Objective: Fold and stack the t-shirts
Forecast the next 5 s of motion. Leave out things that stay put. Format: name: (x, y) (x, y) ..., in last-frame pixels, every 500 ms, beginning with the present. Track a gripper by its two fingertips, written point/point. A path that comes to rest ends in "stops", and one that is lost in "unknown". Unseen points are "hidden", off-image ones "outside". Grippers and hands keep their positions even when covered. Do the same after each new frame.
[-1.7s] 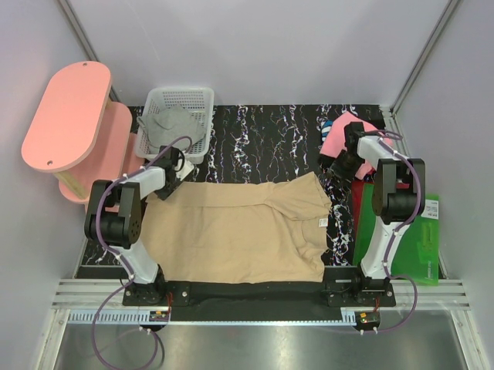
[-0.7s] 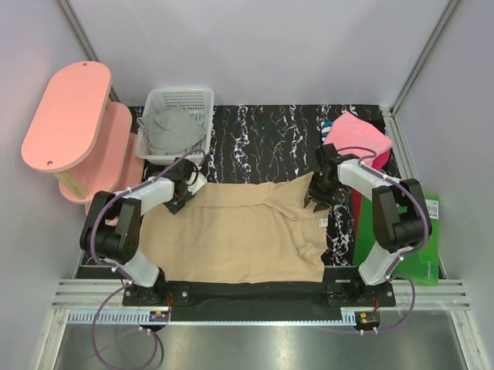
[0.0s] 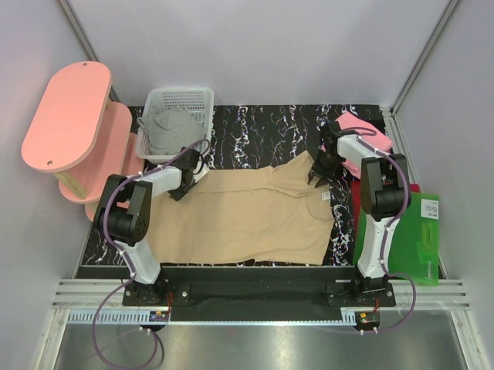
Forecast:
robot's left gripper: (166, 190)/(172, 196) (154, 183)/(164, 191) (142, 247)/(151, 257) (131, 242)/(142, 249) (123, 251)/(136, 257) (129, 260)/(140, 266) (131, 260)/(131, 260) (129, 258)/(129, 258) (126, 254)/(126, 254) (124, 251)/(124, 251) (120, 239)/(120, 239)
robot's right gripper: (309, 183)/(315, 186) (306, 179)/(321, 185) (313, 240)/(327, 247) (317, 249)/(333, 257) (315, 253)/(333, 260) (313, 258)/(329, 264) (311, 261)/(326, 267) (308, 256)/(326, 263) (313, 252)/(328, 259) (315, 253)/(316, 253) (317, 242)/(317, 242)

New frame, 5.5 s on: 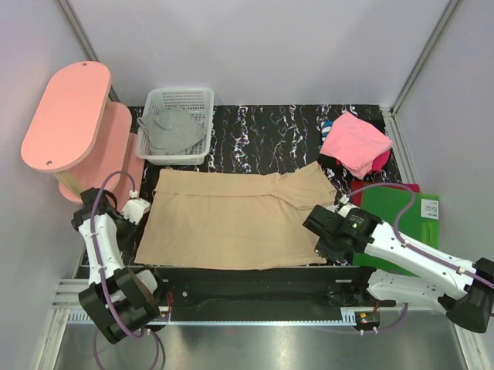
tan t-shirt: (238, 220) (238, 220) (238, 220) (238, 220) (238, 220) (238, 220) (238, 220) (238, 220) (241, 219) (244, 216) (246, 213)
robot's left gripper: (123, 248)/(124, 249) (127, 257)/(135, 262) (127, 257)/(138, 263) (129, 254)/(140, 262) (133, 256)/(142, 263) (135, 258)/(145, 264) (137, 259)/(139, 260) (136, 258)/(136, 258) (131, 248)/(131, 248) (137, 231)/(137, 231) (144, 222)/(144, 222)
robot's right gripper: (322, 254)/(322, 254) (321, 255)/(321, 255) (319, 253)/(319, 253) (319, 253)/(319, 253) (319, 253)/(319, 253) (318, 253)/(318, 253) (319, 253)/(319, 253) (321, 254)/(321, 254) (322, 254)/(322, 254) (324, 243)/(324, 243) (323, 230)/(323, 230)

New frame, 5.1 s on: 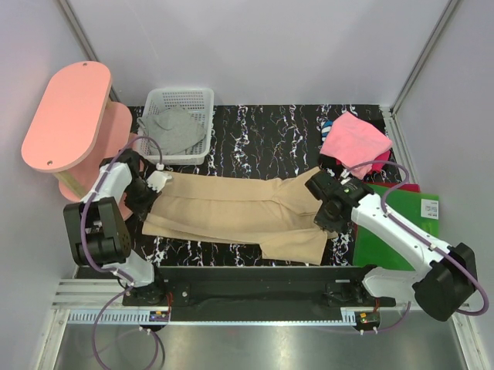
robot's left gripper: (144, 219)/(144, 219) (146, 207)/(151, 211) (142, 197)/(149, 203) (157, 198)/(164, 205) (177, 206)/(182, 212) (213, 202)/(217, 209) (238, 212)/(240, 219) (230, 207)/(233, 212) (228, 193)/(231, 199) (202, 215)/(205, 220) (195, 205)/(198, 209)
robot's right gripper: (324, 228)/(324, 228) (325, 221)/(325, 221) (325, 214)/(325, 214) (323, 206)/(333, 211) (319, 200)/(332, 208) (300, 231)/(313, 236) (299, 224)/(312, 229) (307, 214)/(316, 218) (307, 202)/(320, 207) (313, 227)/(327, 234) (310, 243)/(323, 250)

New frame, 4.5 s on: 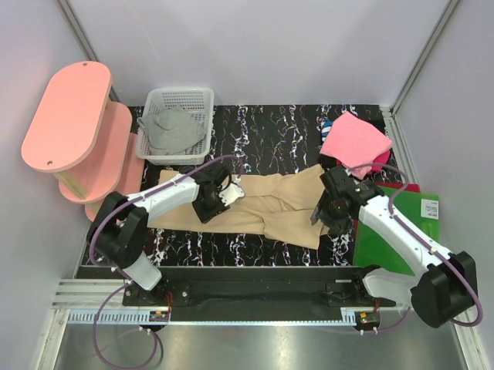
robot's left gripper: (203, 216)/(206, 221) (195, 205)/(198, 209) (195, 206)/(199, 209) (196, 206)/(199, 210) (196, 206)/(199, 210) (194, 208)/(198, 212) (194, 207)/(197, 211) (192, 209)/(196, 213) (176, 208)/(180, 212) (165, 212)/(169, 215) (161, 211)/(165, 215)
robot's right gripper: (313, 223)/(328, 231) (309, 242)/(322, 249) (314, 245)/(321, 248) (313, 240)/(313, 240) (308, 206)/(308, 206) (302, 191)/(302, 191) (307, 168)/(307, 168) (308, 165)/(323, 170) (306, 219)/(320, 226) (311, 229)/(321, 235) (312, 228)/(323, 234)

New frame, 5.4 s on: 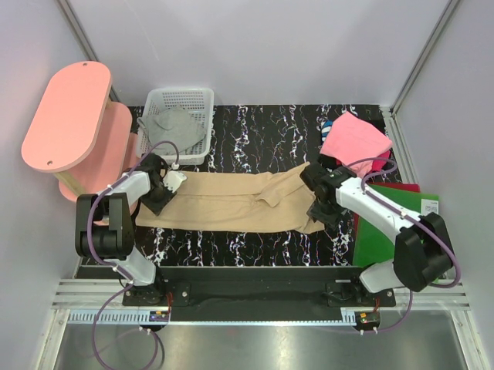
robot's right gripper: (316, 221)/(328, 229) (318, 230)/(329, 234) (317, 227)/(326, 230) (322, 235)/(331, 237) (328, 239)/(336, 240) (314, 205)/(322, 208) (266, 217)/(278, 216) (263, 221)/(272, 219) (270, 210)/(278, 208) (262, 190)/(270, 189) (259, 162)/(266, 160)

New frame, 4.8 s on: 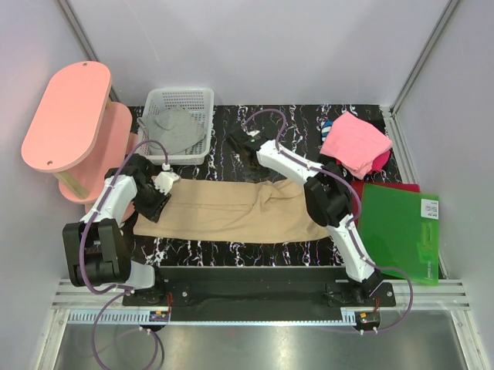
tan t-shirt: (237, 210) (237, 210) (238, 211) (238, 211) (238, 211) (233, 207) (236, 199) (244, 192) (244, 192) (243, 193) (243, 196)
robot's left gripper: (153, 217)/(158, 221) (155, 217)/(159, 221) (164, 217)/(169, 220) (167, 197)/(171, 200) (169, 207)/(172, 210) (169, 225)/(173, 228) (192, 231)/(195, 235) (207, 237)/(210, 240) (185, 199)/(189, 202) (183, 215)/(187, 217) (182, 225)/(185, 228)
robot's right gripper: (256, 180)/(264, 179) (274, 167)/(282, 167) (292, 205)/(298, 205) (298, 213)/(303, 214) (298, 211)/(303, 212) (292, 187)/(296, 187) (290, 160)/(294, 161) (294, 142)/(299, 145) (288, 141)/(294, 143) (298, 161)/(303, 162) (307, 164)/(311, 165)

